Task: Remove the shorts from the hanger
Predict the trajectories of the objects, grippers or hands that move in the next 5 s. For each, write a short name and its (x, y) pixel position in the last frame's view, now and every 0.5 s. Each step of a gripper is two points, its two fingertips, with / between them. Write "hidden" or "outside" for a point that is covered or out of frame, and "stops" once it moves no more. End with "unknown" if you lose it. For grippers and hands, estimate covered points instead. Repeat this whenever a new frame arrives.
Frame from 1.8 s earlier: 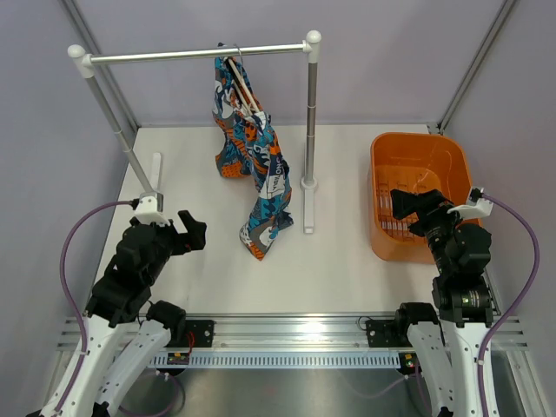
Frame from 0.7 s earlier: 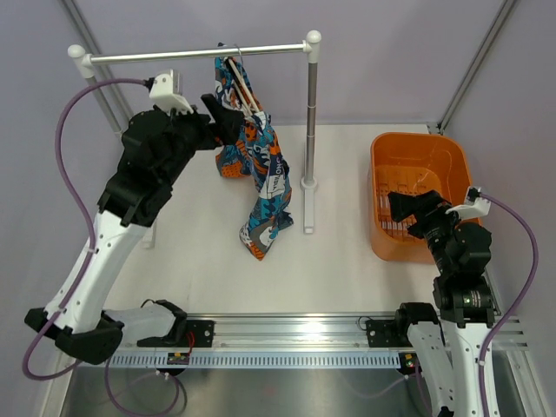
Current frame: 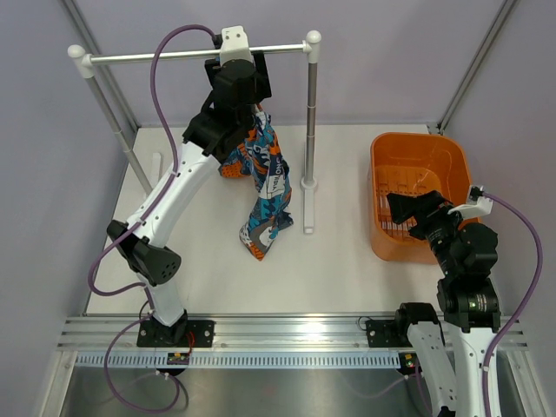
colorful patterned shorts: (255, 160) (254, 162) (252, 164) (246, 157) (239, 166) (235, 182) (231, 206) (235, 231) (236, 238) stops
cream hanger with metal hook: (242, 87) (242, 90) (242, 93) (238, 88) (235, 104) (235, 125) (235, 156) (249, 191) (254, 200) stops
robot's left gripper: (229, 79)/(256, 74) (237, 75)/(242, 74) (236, 75)/(238, 75) (232, 68)/(234, 68) (232, 77)/(233, 77) (238, 100)/(239, 100) (245, 130)/(246, 130) (264, 171)/(265, 172) (270, 181)/(271, 181) (270, 181)/(271, 182) (265, 192)/(266, 192)
robot's right gripper: (391, 194)/(412, 205) (390, 194)/(412, 205) (388, 196)/(410, 207) (388, 196)/(409, 207) (388, 195)/(409, 206) (386, 196)/(408, 203) (369, 183)/(390, 188) (303, 186)/(326, 183) (279, 181)/(302, 179) (287, 177)/(301, 176) (298, 173)/(298, 173)

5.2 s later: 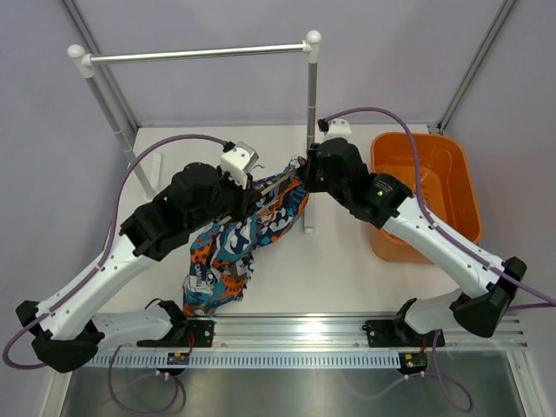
colorful patterned shorts: (236, 237) (233, 238) (231, 241) (231, 243) (232, 245) (232, 245) (231, 241) (233, 237) (234, 241) (253, 258) (317, 224)
cream hanger with metal hook: (248, 203) (242, 208) (237, 212) (239, 209) (247, 193) (252, 170) (240, 133) (218, 104) (202, 91) (195, 83) (204, 109)
robot's left gripper: (260, 194)/(261, 195) (251, 197)/(252, 198) (247, 204)/(248, 205) (247, 192)/(248, 193) (253, 172)/(254, 173) (256, 147)/(258, 147) (239, 114)/(240, 114) (208, 88)/(210, 88) (194, 74)/(196, 74) (182, 62)/(184, 62) (202, 94)/(203, 94)
robot's right gripper: (302, 172)/(302, 172) (306, 165)/(306, 165) (303, 164)/(304, 164) (306, 176)/(306, 176) (295, 187)/(295, 186) (278, 200)/(278, 200) (270, 211)/(270, 211) (268, 233)/(268, 233) (285, 253)/(285, 253) (308, 264)/(308, 263) (348, 161)/(348, 161)

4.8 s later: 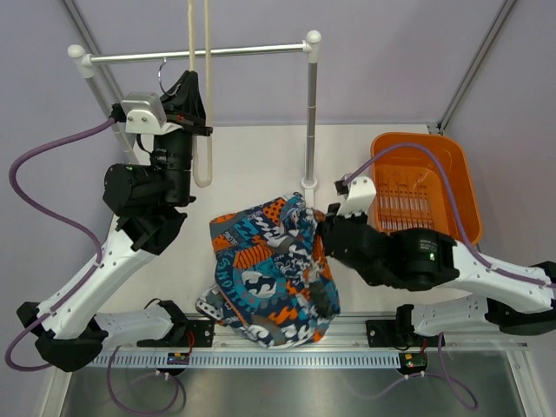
colorful patterned shorts: (271, 271) (383, 155) (442, 162) (420, 159) (405, 177) (404, 189) (409, 194) stops
cream hanger with metal hook: (197, 85) (213, 144) (217, 180) (215, 189) (218, 191) (228, 174) (238, 142) (242, 116) (239, 104) (236, 89) (235, 91)
robot's left gripper: (192, 72)/(193, 72) (213, 125)/(214, 125) (224, 162)/(225, 162) (219, 168)/(220, 169) (223, 171)/(225, 172) (238, 150)/(239, 151) (242, 116)/(243, 117) (249, 93)/(250, 93) (241, 76)/(243, 76) (240, 65)/(241, 65) (239, 68)/(240, 68)
robot's right gripper: (320, 224)/(320, 224) (431, 61)/(431, 61) outside (459, 24)/(459, 24) (444, 113)/(444, 113) (397, 185)/(411, 195) (402, 166)/(425, 182) (406, 164)/(430, 179) stops

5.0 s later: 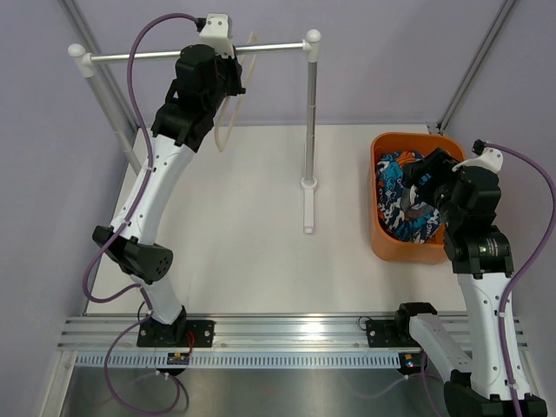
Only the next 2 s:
robot's left gripper: (239, 68)/(240, 68) (239, 68)/(242, 69) (230, 69)/(249, 70) (186, 92)/(225, 93) (170, 164)/(207, 164)

